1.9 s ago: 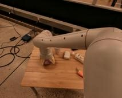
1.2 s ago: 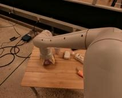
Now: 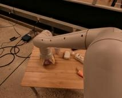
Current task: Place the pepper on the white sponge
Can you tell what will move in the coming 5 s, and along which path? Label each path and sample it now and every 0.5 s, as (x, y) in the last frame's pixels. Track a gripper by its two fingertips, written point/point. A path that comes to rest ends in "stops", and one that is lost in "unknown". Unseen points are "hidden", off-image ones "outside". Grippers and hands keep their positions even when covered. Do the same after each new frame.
robot's right gripper: (43, 65)/(54, 63) (43, 65)/(54, 63) (43, 65)/(54, 63) (48, 65)/(60, 63) (62, 64)/(72, 61) (68, 66)/(78, 63) (69, 70)/(80, 66) (69, 71)/(80, 68) (70, 72)/(81, 68) (72, 73)/(81, 70) (75, 75)/(84, 72)

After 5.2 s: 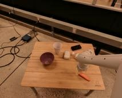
orange pepper: (83, 75) (83, 75) (84, 77) (84, 75) (83, 70) (79, 62) (76, 59) (75, 59) (74, 59) (70, 56) (69, 54)
robot's right gripper: (76, 75)/(85, 72) (76, 76)/(85, 73) (78, 75)/(82, 74) (80, 73)/(82, 73) (80, 66)/(81, 66) (75, 59)/(76, 58) (73, 57)/(74, 56) (73, 57)/(74, 56) (70, 56)/(72, 55) (66, 55)/(67, 54) (65, 53)/(66, 52)

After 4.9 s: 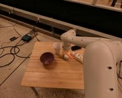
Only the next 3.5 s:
robot's right gripper: (65, 53)/(66, 53) (65, 52)/(66, 51) (64, 53)/(66, 52) (62, 55)/(68, 50) (61, 55)/(68, 50) (62, 55)/(69, 50) (63, 52)/(71, 47) (66, 47)/(74, 42)

